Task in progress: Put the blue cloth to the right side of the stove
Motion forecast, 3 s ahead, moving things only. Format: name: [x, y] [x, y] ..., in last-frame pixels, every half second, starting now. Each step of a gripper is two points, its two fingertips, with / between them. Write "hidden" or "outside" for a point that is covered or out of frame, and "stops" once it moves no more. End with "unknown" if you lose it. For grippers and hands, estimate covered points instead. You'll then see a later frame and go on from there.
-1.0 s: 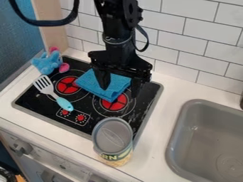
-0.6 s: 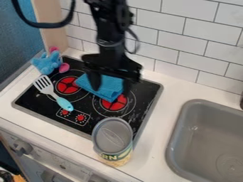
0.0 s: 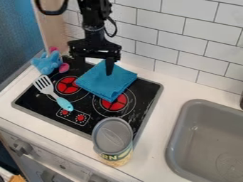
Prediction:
blue cloth: [107, 80] [107, 80] [107, 80] [128, 92] [149, 105] [152, 109] [150, 113]
black robot gripper: [81, 74]/[109, 75] [83, 76]/[108, 77] [84, 81]/[108, 82] [107, 91]/[131, 92] [129, 103]/[154, 109] [131, 107]/[157, 113] [127, 109]/[154, 114]

